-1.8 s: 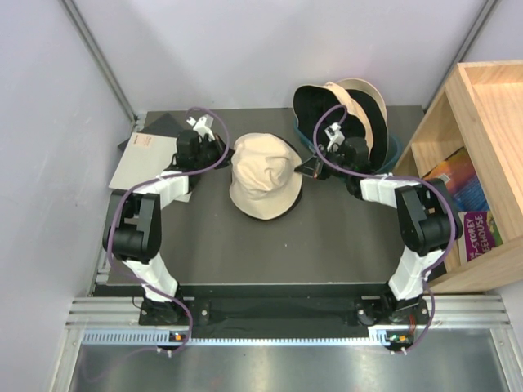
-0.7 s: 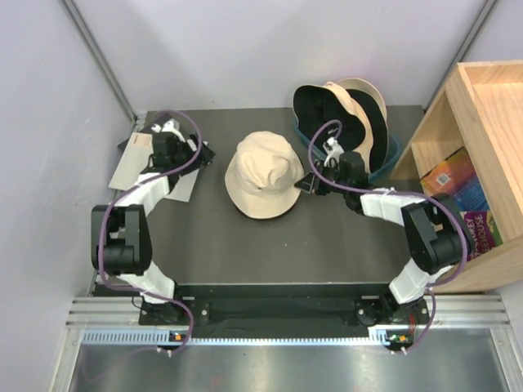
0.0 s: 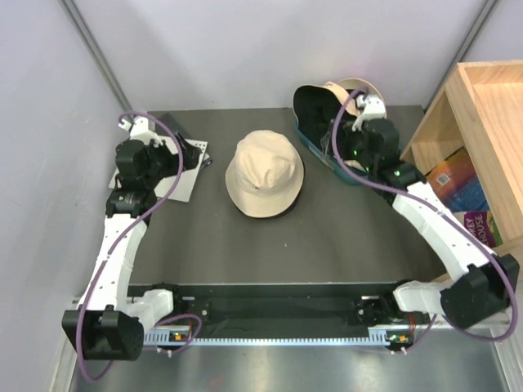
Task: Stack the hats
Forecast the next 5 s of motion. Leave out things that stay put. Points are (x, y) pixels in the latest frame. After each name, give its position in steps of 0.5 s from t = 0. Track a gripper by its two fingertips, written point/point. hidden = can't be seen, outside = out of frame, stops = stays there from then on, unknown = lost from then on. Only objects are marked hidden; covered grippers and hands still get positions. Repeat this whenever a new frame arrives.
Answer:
peach hat with black lining: (331, 121) (331, 121) (333, 119) (320, 117) (307, 115) (296, 113) (296, 121) (296, 130) (288, 135) (282, 140) (275, 145)
robot's left gripper: (173, 156)/(198, 149) (168, 160)/(195, 153) (168, 160)/(194, 154) (194, 151)/(217, 146) (237, 144)/(256, 145) (256, 122)/(278, 128) (275, 112)/(275, 112) (277, 102)/(277, 102) (240, 119)/(255, 124) (211, 162)/(233, 159) (229, 173)/(242, 164)
robot's right gripper: (323, 141)/(349, 139) (328, 110)/(354, 108) (356, 109)/(356, 109) (336, 79)/(336, 79) (308, 97)/(308, 97) (300, 107)/(300, 107) (303, 109)/(303, 109) (302, 122)/(302, 122) (281, 142)/(281, 142) (264, 161)/(264, 161) (260, 171)/(260, 171)

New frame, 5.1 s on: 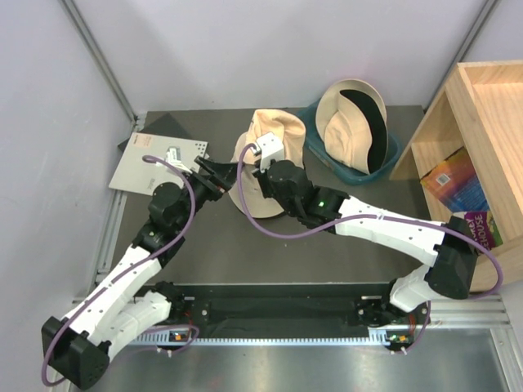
peach hat with black lining: (275, 145) (275, 147) (274, 150) (269, 150) (265, 154) (265, 155) (264, 156) (263, 160) (262, 169) stops
robot's left gripper: (232, 173)/(244, 163) (247, 168)/(255, 157) (251, 159)/(253, 154) (243, 162)/(243, 162) (236, 168)/(236, 168) (238, 172)/(238, 172) (236, 175)/(236, 175) (233, 179)/(233, 179) (232, 186)/(232, 186) (235, 182)/(235, 182) (235, 181)/(235, 181)
robot's right gripper: (260, 171)/(260, 171) (259, 173)/(259, 173) (260, 179)/(260, 179) (252, 189)/(276, 176) (277, 158)/(301, 148) (275, 153)/(293, 144) (274, 145)/(274, 145) (277, 154)/(277, 154) (275, 168)/(296, 159) (297, 151)/(312, 146) (292, 153)/(302, 149)

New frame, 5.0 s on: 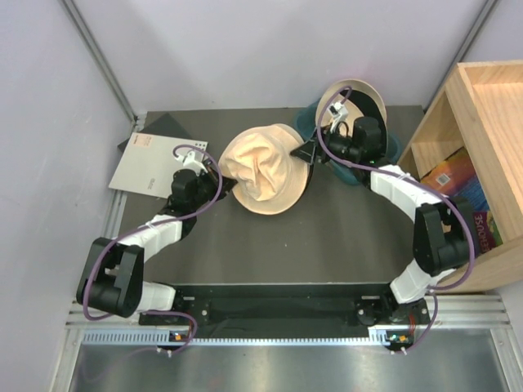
beige bucket hat: (270, 169) (271, 168) (272, 168) (272, 167) (272, 168) (274, 167) (274, 167) (275, 169) (277, 173) (280, 174) (281, 176)
black bucket hat: (271, 171) (273, 171) (273, 170) (273, 170) (273, 171) (274, 171) (275, 171) (275, 172) (277, 175) (280, 177) (281, 178)
peach hat with black lining: (263, 169) (262, 170) (264, 166) (266, 162) (266, 161) (266, 161) (265, 161) (267, 163) (274, 166) (278, 169) (280, 170)
robot's left gripper: (235, 181)/(235, 181) (235, 180)/(235, 180) (237, 179)/(237, 179) (235, 166)/(235, 166) (222, 164)/(234, 157) (221, 166)/(234, 159) (223, 170)/(236, 162) (226, 175)/(239, 167) (231, 175)/(244, 166) (233, 177)/(247, 169) (235, 178)/(250, 170)
robot's right gripper: (291, 152)/(302, 148) (293, 151)/(293, 151) (297, 149)/(297, 149) (297, 152)/(297, 152) (298, 166)/(310, 164) (286, 127)/(303, 123) (280, 134)/(291, 132) (294, 140)/(294, 140) (304, 153)/(304, 153) (313, 161)/(313, 161) (314, 169)/(314, 169)

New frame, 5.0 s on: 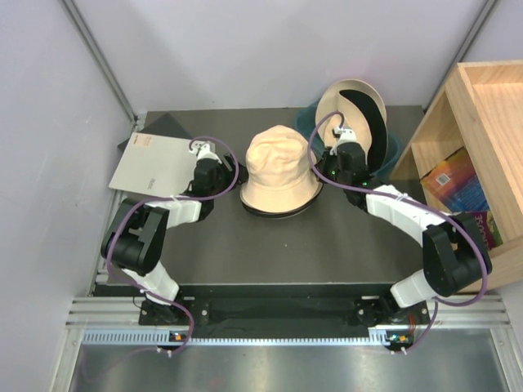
beige bucket hat: (281, 176) (272, 175) (261, 176) (262, 177) (268, 177) stops
peach hat with black lining: (280, 170) (273, 169) (262, 170) (261, 172) (266, 172) stops
peach hat with black lettering: (356, 131) (356, 131) (356, 131) (356, 131) (356, 131) (354, 131) (343, 130) (301, 126) (245, 121) (210, 130) (247, 156)
robot's left gripper: (235, 178)/(250, 170) (228, 176)/(244, 167) (195, 173)/(216, 162) (207, 175)/(228, 167) (204, 187)/(227, 179) (195, 187)/(221, 179) (191, 176)/(217, 169) (195, 167)/(221, 162) (169, 175)/(196, 164) (147, 185)/(174, 170) (153, 183)/(181, 170)
robot's right gripper: (314, 169)/(314, 169) (304, 175)/(307, 175) (288, 187)/(306, 185) (310, 169)/(337, 168) (338, 147)/(364, 150) (353, 148)/(374, 152) (357, 132)/(357, 132) (327, 83)/(327, 83) (244, 71)/(244, 71) (225, 107)/(225, 107) (272, 121)/(272, 121)

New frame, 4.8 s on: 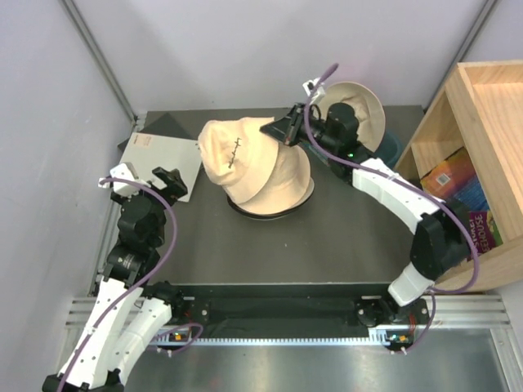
peach hat with black lettering: (239, 157) (263, 154) (273, 158) (274, 159) (273, 159) (273, 159) (274, 160) (274, 158) (268, 160) (265, 162) (263, 165)
robot's left gripper: (149, 185)/(176, 170) (174, 176)/(202, 168) (193, 169)/(218, 163) (211, 169)/(229, 163) (224, 174)/(234, 169) (234, 174)/(241, 169) (238, 171)/(238, 170) (233, 164)/(233, 164) (226, 165)/(226, 165) stops
robot's right gripper: (261, 128)/(261, 128) (294, 130)/(294, 130) (307, 145)/(307, 145) (308, 154)/(308, 154) (307, 155)/(307, 155) (307, 155)/(307, 155) (308, 156)/(308, 156) (308, 154)/(313, 156) (308, 161)/(312, 163) (306, 166)/(306, 166) (302, 173)/(302, 173)

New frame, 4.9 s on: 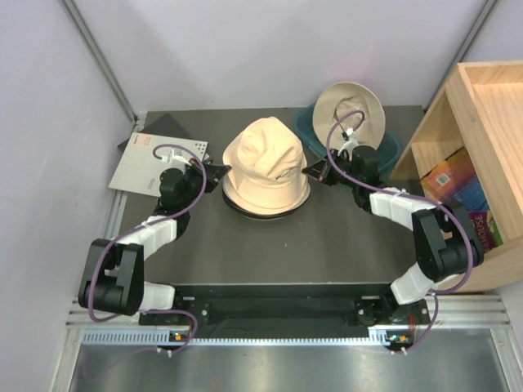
beige bucket hat: (267, 177) (260, 180) (252, 183) (251, 184) (251, 184) (251, 184) (250, 185) (249, 187) stops
peach hat with black lining: (266, 173) (259, 176) (252, 180) (252, 180) (253, 180) (253, 180) (252, 182) (251, 184) (250, 186) stops
peach hat with black lettering: (265, 163) (259, 168) (254, 173) (253, 174) (253, 174) (253, 174) (251, 176) (250, 179) (249, 181) stops
robot's left gripper: (228, 166)/(228, 166) (221, 171)/(221, 171) (222, 165)/(222, 165) (224, 165)/(224, 165) (224, 165)/(224, 165) (223, 165)/(223, 165) (222, 164)/(222, 164) (219, 166)/(219, 166) (216, 169)/(216, 169) (191, 174)/(211, 167) (169, 153)/(195, 144)
robot's right gripper: (303, 171)/(303, 171) (293, 183)/(293, 183) (282, 197)/(290, 198) (296, 160)/(307, 160) (287, 157)/(297, 157) (284, 158)/(290, 159) (288, 165)/(288, 165) (288, 176)/(288, 176) (290, 180)/(290, 180) (297, 183)/(312, 183) (324, 141)/(351, 142)

